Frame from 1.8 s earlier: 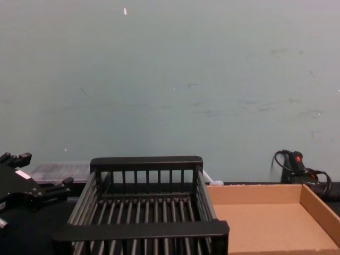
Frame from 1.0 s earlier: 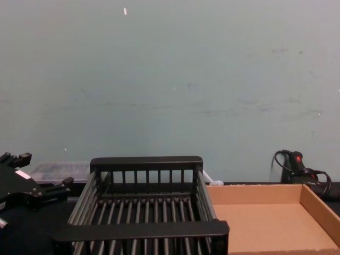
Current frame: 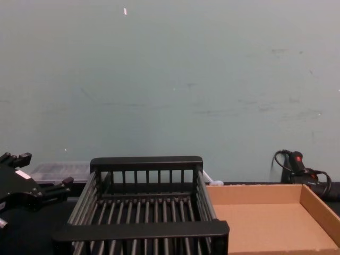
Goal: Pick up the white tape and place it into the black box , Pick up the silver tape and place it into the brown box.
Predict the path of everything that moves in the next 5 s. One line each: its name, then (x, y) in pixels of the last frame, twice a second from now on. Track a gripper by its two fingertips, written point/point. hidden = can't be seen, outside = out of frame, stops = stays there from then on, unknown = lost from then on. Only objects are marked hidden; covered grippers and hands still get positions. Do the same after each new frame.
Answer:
white tape roll: hidden hidden hidden hidden (339, 241) (313, 215) (274, 188) (231, 174) (200, 170) (182, 173) (180, 180)
right gripper: outside outside outside outside outside outside (284, 173)/(288, 169) (240, 159)/(244, 154) (209, 154)/(213, 150) (191, 156)/(195, 152) (187, 161)/(192, 156)

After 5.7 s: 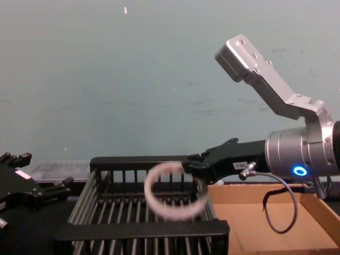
white tape roll: (176, 191) (171, 230) stops
right gripper: (183, 167)/(189, 160) (175, 173)/(194, 156) (171, 177)/(200, 151) (199, 177)/(228, 150) (228, 177)/(257, 149) (257, 221)/(282, 187) (257, 240)/(283, 223) (258, 254)/(283, 252) outside outside outside

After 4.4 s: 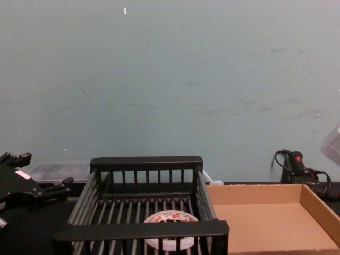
silver tape roll: hidden hidden hidden hidden hidden hidden hidden hidden hidden (283, 214) (285, 204)
right gripper: outside outside outside outside outside outside outside outside (278, 236)/(284, 231) (285, 203)/(292, 196) (287, 194)/(294, 188)

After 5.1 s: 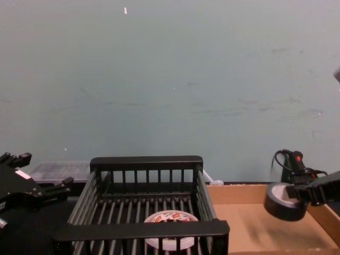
silver tape roll: (285, 202) (285, 202) (284, 218) (283, 233) stops
right gripper: (287, 192)/(295, 186) (287, 193)/(295, 186) (280, 196)/(301, 183) (274, 199)/(308, 180) (289, 182)/(321, 160) (298, 187)/(337, 161) (308, 201)/(339, 178) stops

